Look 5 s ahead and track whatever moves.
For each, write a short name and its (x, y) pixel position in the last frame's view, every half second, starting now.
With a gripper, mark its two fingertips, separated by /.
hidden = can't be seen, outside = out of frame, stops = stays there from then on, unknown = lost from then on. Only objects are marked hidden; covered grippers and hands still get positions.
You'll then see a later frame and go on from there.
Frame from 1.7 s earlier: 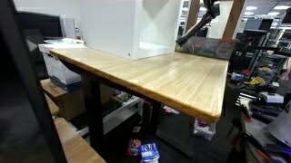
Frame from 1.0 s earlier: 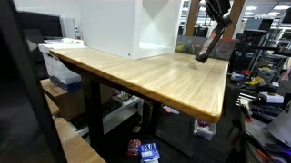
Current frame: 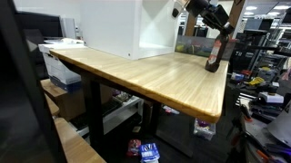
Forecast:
gripper: (228, 33)/(232, 32) (227, 33)/(231, 32) (225, 33)/(232, 32) (220, 30)/(230, 28) (212, 20)/(222, 18) (199, 20)/(206, 20) (193, 18)/(197, 18) (191, 13)/(195, 11) (194, 13)/(198, 12) (194, 13)/(198, 12) (201, 12)/(207, 11)

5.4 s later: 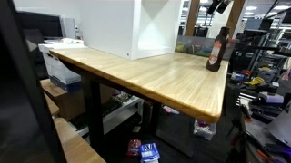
dark brown bottle with red label: (218, 50) (218, 50) (218, 50) (218, 50) (218, 50) (216, 49) (210, 45) (203, 40) (194, 36) (185, 32) (175, 28)
gripper: (209, 14)/(218, 13) (215, 23)/(227, 23) (219, 28)/(232, 29) (220, 29)/(232, 31) (220, 32)/(228, 33) (218, 33)/(222, 34) (213, 28)/(216, 29) (208, 22)/(210, 23) (202, 25)/(203, 26) (191, 17)/(191, 17) (179, 13)/(179, 12)

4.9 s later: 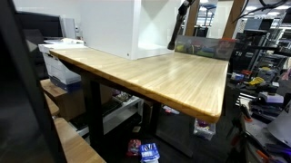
dark brown bottle with red label: (176, 28) (166, 25) (157, 23) (151, 24) (147, 27) (146, 27) (146, 27) (146, 28) (145, 29) stops
gripper: (181, 13)/(180, 12) (170, 10)/(169, 9) (161, 8)/(158, 6) (154, 10)/(151, 8) (151, 13)/(148, 12) (149, 13)/(146, 12) (149, 13)/(146, 12) (149, 14)/(146, 13) (148, 16)/(145, 15) (147, 16)/(144, 15) (149, 15)/(142, 13)

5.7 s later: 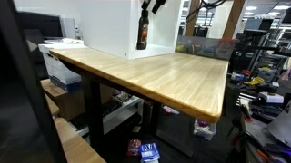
gripper: (153, 13)/(144, 9) (170, 10)/(165, 8) (184, 8)/(183, 8) (189, 6)/(187, 7) (190, 4)/(190, 4) (188, 1)/(188, 1) (186, 3)/(185, 3) (183, 5)/(183, 5) (181, 5)/(181, 5) (177, 5)/(177, 5) (176, 7)/(176, 7)

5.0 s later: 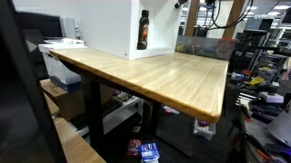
gripper: (176, 7)/(176, 7) (176, 7)/(176, 7) (176, 7)/(176, 7) (176, 8)/(176, 8) (176, 19)/(176, 19) (191, 31)/(191, 31) (208, 32)/(207, 33) (215, 27)/(214, 27) (219, 25)/(220, 24) (220, 25)/(221, 24) (217, 21)/(217, 20)

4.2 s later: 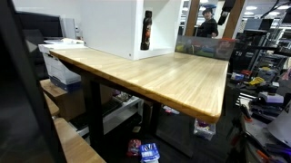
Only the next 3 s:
gripper: (220, 25)/(221, 24) (220, 25)/(221, 24) (217, 18)/(217, 16) (218, 17)/(219, 15) (220, 20)/(221, 18) (222, 24)/(225, 23) (222, 25)/(226, 24)

